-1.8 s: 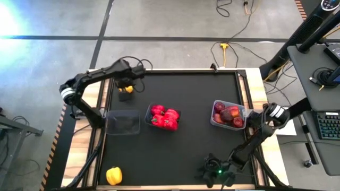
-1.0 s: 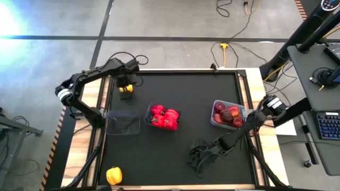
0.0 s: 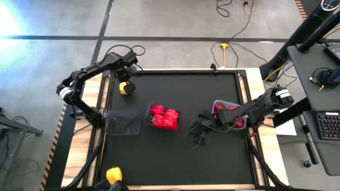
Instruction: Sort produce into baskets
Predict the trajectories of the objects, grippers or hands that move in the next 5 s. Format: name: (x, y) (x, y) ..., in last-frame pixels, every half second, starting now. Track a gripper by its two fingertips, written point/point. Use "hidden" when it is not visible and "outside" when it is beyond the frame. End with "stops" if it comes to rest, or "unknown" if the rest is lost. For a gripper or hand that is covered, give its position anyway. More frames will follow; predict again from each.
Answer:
yellow bell pepper: (126, 88) (126, 88) (125, 89) (125, 90) (124, 95) (121, 105) (116, 117) (114, 125) stops
left gripper: (123, 83)/(130, 91) (124, 83)/(127, 92) (124, 84)/(125, 93) (124, 85)/(127, 94) (125, 89)/(124, 100) (123, 99)/(120, 112) (117, 111)/(119, 124) (114, 117)/(118, 131) (116, 117)/(120, 131) (113, 115)/(117, 130) (110, 114)/(114, 129)
right gripper: (193, 126)/(191, 133) (193, 128)/(192, 136) (195, 136)/(195, 144) (194, 134)/(194, 142) (193, 128)/(192, 136) (195, 124)/(193, 132) (198, 123)/(196, 131) (200, 121)/(199, 130) (201, 120)/(200, 129) (189, 126)/(188, 135) (178, 132)/(176, 141)

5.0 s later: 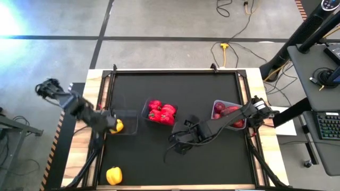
yellow bell pepper: (114, 176) (114, 176) (114, 176) (116, 171) (118, 163) (124, 142) (130, 120) (129, 124) stops
left gripper: (110, 114)/(114, 129) (113, 136)/(112, 151) (116, 158)/(111, 173) (118, 163)/(112, 177) (120, 155)/(115, 170) (124, 134)/(122, 150) (129, 112)/(128, 129) (127, 115)/(125, 132) (124, 113)/(119, 132) (124, 109)/(118, 128) (132, 108)/(128, 127)
right gripper: (178, 132)/(176, 141) (185, 139)/(182, 147) (192, 145)/(188, 154) (195, 148)/(190, 156) (195, 148)/(191, 157) (191, 145)/(187, 155) (181, 135)/(180, 144) (177, 121)/(177, 130) (188, 114)/(187, 124) (207, 114)/(207, 126) (217, 113)/(217, 125)

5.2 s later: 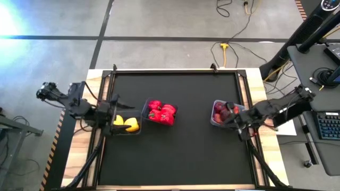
right gripper: (220, 112)/(222, 125) (229, 105)/(231, 116) (227, 109)/(229, 115) (220, 112)/(221, 114) (218, 111)/(219, 113) (216, 112)/(216, 114) stops

